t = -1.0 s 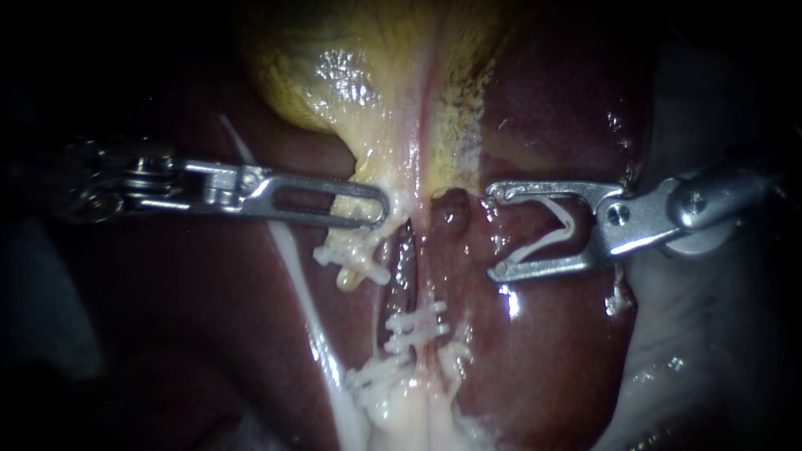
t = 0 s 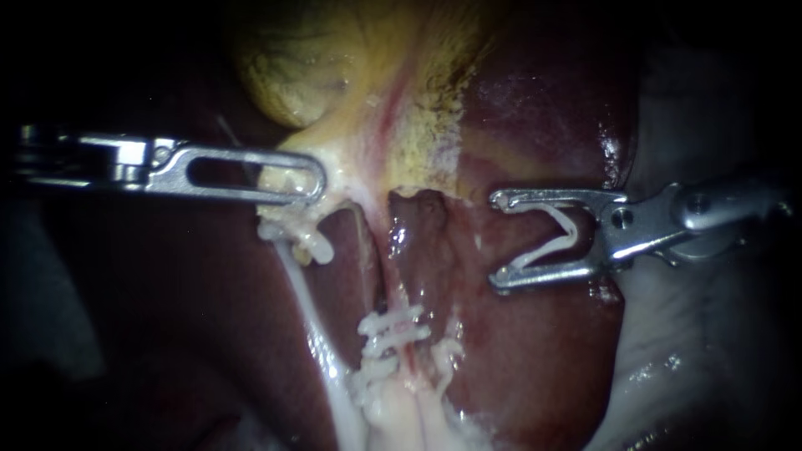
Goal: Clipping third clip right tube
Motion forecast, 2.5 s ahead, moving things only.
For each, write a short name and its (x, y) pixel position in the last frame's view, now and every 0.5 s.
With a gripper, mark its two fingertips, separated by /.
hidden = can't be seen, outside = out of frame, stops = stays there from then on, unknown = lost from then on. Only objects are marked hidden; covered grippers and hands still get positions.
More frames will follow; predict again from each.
white surgical clip: (544, 237) (523, 239) (453, 251) (392, 264) (376, 270) (370, 269)
left gripper: (325, 175)/(321, 184) (320, 182)/(316, 190) (320, 185)/(316, 193) (319, 188)/(315, 195) (314, 188)/(310, 196) (312, 189)/(308, 197)
right gripper: (491, 198)/(491, 282) (472, 205)/(472, 287) (408, 220)/(402, 290) (351, 237)/(344, 303) (330, 247)/(328, 307) (323, 249)/(322, 302)

